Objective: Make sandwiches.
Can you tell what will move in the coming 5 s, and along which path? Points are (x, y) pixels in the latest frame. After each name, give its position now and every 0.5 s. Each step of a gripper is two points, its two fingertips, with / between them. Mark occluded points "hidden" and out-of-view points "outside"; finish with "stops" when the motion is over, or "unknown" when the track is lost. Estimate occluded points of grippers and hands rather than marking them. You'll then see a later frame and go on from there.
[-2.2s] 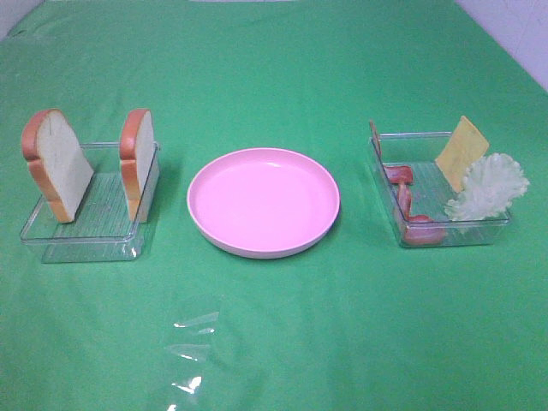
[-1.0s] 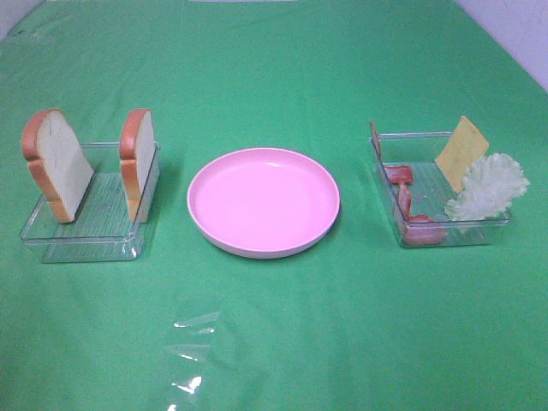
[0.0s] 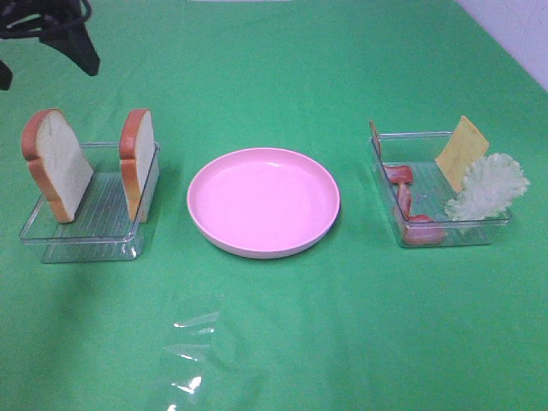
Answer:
white bread slice: (137, 164) (137, 164) (137, 164) (134, 166) (130, 137) (143, 95) (224, 119) (275, 163) (290, 182) (280, 188) (267, 192)
left gripper: (6, 89)/(94, 74) (64, 124)/(144, 118) (104, 150)/(163, 150) (112, 153)/(145, 155) (110, 118)/(135, 122) (119, 72)/(146, 76) (197, 100)/(224, 103) (252, 146)/(277, 148) (262, 168)/(302, 168) (239, 175)/(304, 172) (205, 135)/(282, 140)

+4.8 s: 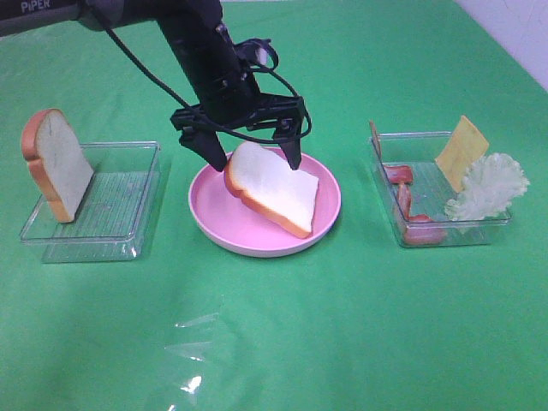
white bread slice: (271, 188) (260, 198) stops
left gripper: (220, 170)/(295, 169) (183, 84)/(261, 97) outside outside outside outside outside outside outside outside outside

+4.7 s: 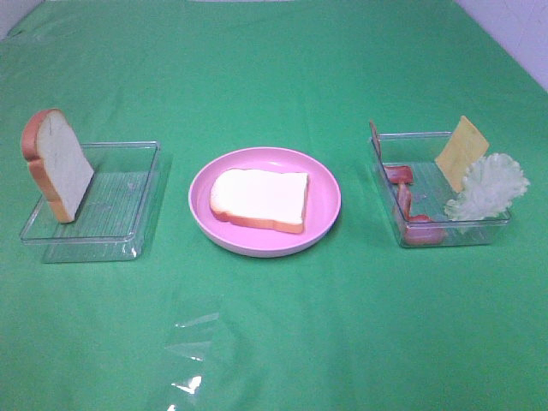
pale green lettuce leaf: (487, 189) (487, 189) (487, 189) (487, 189) (487, 189) (487, 189) (487, 188) (486, 188) (501, 152) (473, 113) (347, 131)
right gripper: outside outside outside outside outside (486, 167)/(541, 177) (491, 174)/(524, 182) (495, 181)/(507, 187) (509, 144)/(514, 149) (479, 102)/(484, 107) (350, 120)/(354, 126)

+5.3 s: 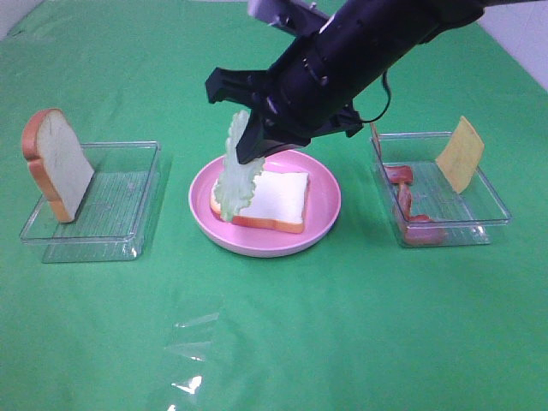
pale green lettuce leaf: (239, 166) (227, 174) (233, 188) (242, 195) (249, 198) stops
right gripper: (237, 158)/(241, 163) (220, 165)/(224, 171) (235, 178)/(240, 183) (239, 182)/(266, 180) (229, 180)/(293, 167) (255, 154)/(323, 134) (348, 147)/(424, 131) (403, 159)/(486, 152) (388, 182)/(462, 178) (386, 207)/(438, 205) (406, 197)/(411, 200)

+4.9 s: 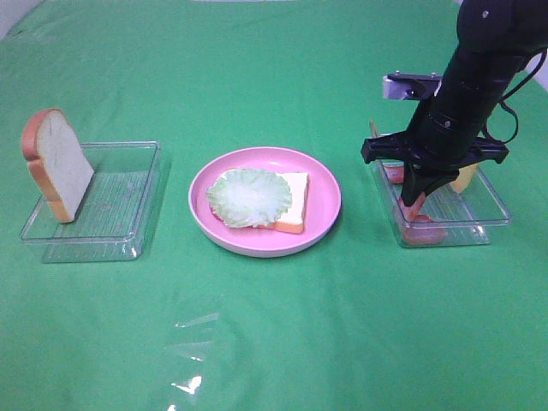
bacon strip: (418, 218) (419, 202) (425, 134) (360, 134) (284, 145) (228, 160) (250, 184) (259, 187) (265, 192) stops
right gripper: (405, 203)/(410, 205) (408, 182)/(413, 185) (427, 114)/(433, 118) (361, 117)/(367, 121) (281, 131)/(287, 135) (227, 148)/(233, 151) (271, 174)/(276, 176) (272, 170)/(287, 169) (259, 153)/(319, 135) (308, 111)/(382, 88) (358, 104)/(435, 86)

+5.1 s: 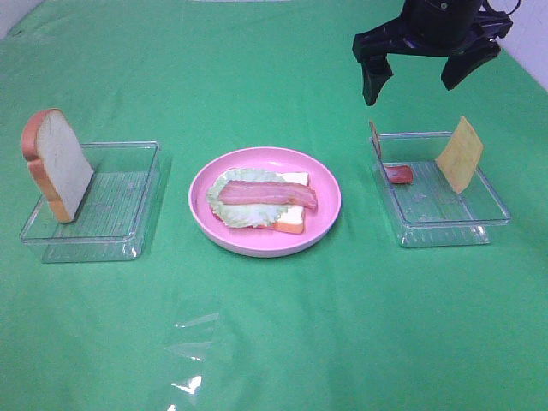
bacon strip: (386, 162) (386, 162) (386, 162) (386, 162) (386, 162) (386, 162) (386, 162) (387, 156) (396, 132) (420, 107) (426, 104)
right gripper: (370, 104)/(448, 89) (363, 114)/(438, 100) (350, 128)/(421, 116) (347, 135)/(416, 124) (346, 147)/(413, 137) (355, 148)/(404, 142) (375, 148)/(384, 146) (380, 142)/(385, 142) (397, 116)/(401, 116) (421, 89)/(426, 89) (426, 86)/(432, 86)

